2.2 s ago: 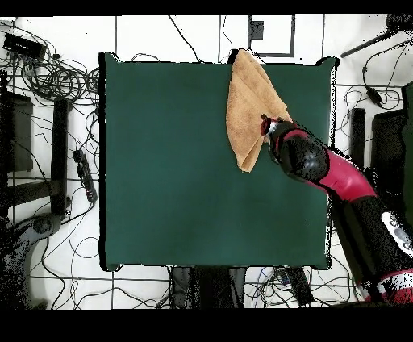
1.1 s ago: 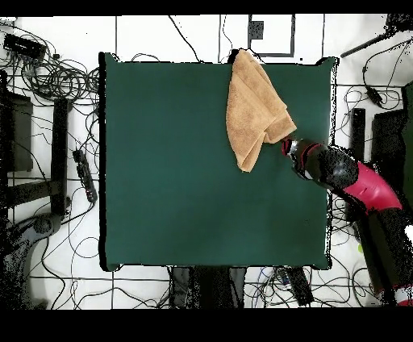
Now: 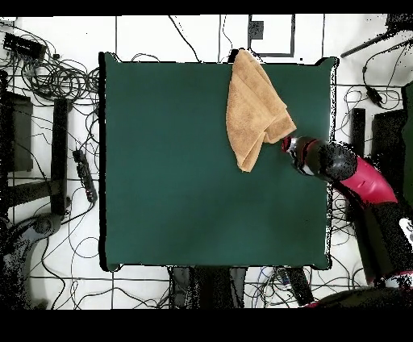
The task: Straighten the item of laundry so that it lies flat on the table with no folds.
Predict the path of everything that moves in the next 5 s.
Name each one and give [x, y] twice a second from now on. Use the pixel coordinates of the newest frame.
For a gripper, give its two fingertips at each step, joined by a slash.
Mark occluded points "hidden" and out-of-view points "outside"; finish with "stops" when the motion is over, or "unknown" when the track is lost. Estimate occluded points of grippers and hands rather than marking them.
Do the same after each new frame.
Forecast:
tan towel: [256, 111] [256, 111] [256, 111] [256, 111] [256, 111] [259, 112] [263, 114] stops
gripper: [283, 139]/[294, 143] [274, 130]/[285, 134] [278, 115]/[288, 119] [271, 89]/[282, 94] [245, 91]/[256, 95] [255, 100]/[265, 105] [271, 104]/[280, 110] [271, 104]/[280, 110] [272, 104]/[281, 109] [284, 107]/[293, 113] [294, 111]/[302, 117]

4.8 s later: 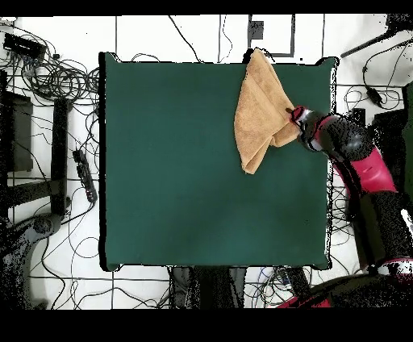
gripper: [291, 109]/[300, 115] [293, 111]/[301, 117] [293, 106]/[302, 112] [293, 105]/[302, 111] [294, 104]/[303, 110] [294, 104]/[303, 110] [294, 103]/[303, 109] [294, 101]/[302, 107] [296, 101]/[301, 105] [296, 101]/[296, 101] [296, 101]/[296, 101]

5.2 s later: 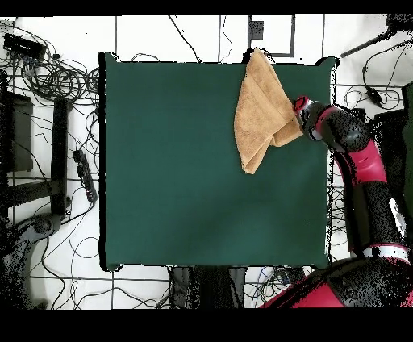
gripper: [296, 100]/[296, 100] [292, 101]/[292, 101] [284, 105]/[284, 105] [283, 105]/[283, 105] [282, 104]/[282, 104] [277, 101]/[285, 106] [276, 101]/[284, 107] [277, 101]/[285, 107] [285, 102]/[293, 108] [287, 100]/[294, 106] [284, 96]/[291, 102]

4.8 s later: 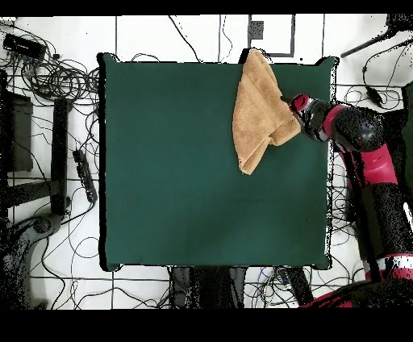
gripper: [284, 96]/[291, 102] [281, 96]/[288, 103] [277, 98]/[283, 104] [280, 93]/[285, 100] [280, 92]/[286, 99] [281, 92]/[287, 98] [281, 91]/[287, 98] [281, 98]/[281, 98] [280, 97]/[280, 97] [280, 97]/[280, 97] [283, 95]/[283, 95]

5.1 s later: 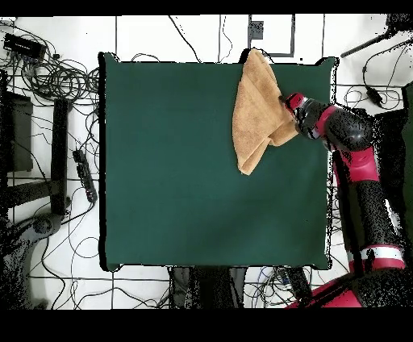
gripper: [282, 96]/[282, 96] [283, 89]/[283, 89] [272, 88]/[272, 88] [265, 102]/[265, 102] [266, 104]/[266, 104] [266, 104]/[266, 104] [266, 104]/[266, 104] [266, 104]/[266, 104] [266, 104]/[266, 105] [260, 100]/[267, 104] [259, 101]/[267, 105]

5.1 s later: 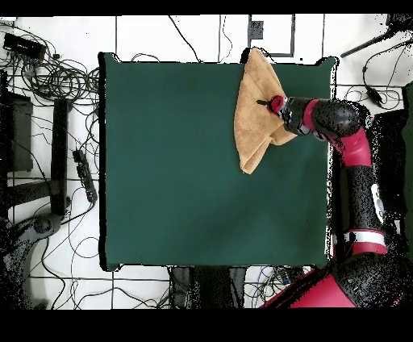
tan towel: [263, 112] [265, 114] [277, 119] stops
gripper: [259, 101]/[267, 105] [262, 103]/[269, 107] [277, 109]/[284, 113] [297, 113]/[304, 117] [305, 107]/[311, 112] [295, 101]/[302, 106] [297, 99]/[303, 104] [297, 98]/[303, 104] [298, 101]/[299, 102] stops

